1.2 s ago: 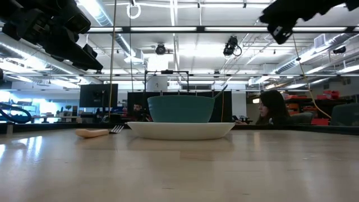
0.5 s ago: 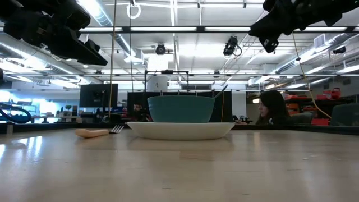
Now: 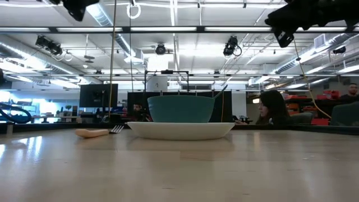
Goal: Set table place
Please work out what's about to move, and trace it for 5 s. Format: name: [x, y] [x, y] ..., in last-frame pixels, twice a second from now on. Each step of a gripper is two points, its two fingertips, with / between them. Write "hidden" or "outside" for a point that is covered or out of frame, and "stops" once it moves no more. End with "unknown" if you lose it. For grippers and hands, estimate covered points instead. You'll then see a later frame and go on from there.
robot's left gripper: [100, 1]/outside [79, 8]/outside [77, 14]/[66, 3] [77, 16]/[67, 4] [86, 43]/[78, 35] [92, 66]/[86, 61] stops
robot's right gripper: [267, 18]/[264, 23] [278, 32]/[275, 37] [283, 32]/[279, 36] [288, 24]/[284, 28] [282, 48]/[279, 51] [275, 60]/[273, 62] [274, 65]/[272, 68] stops

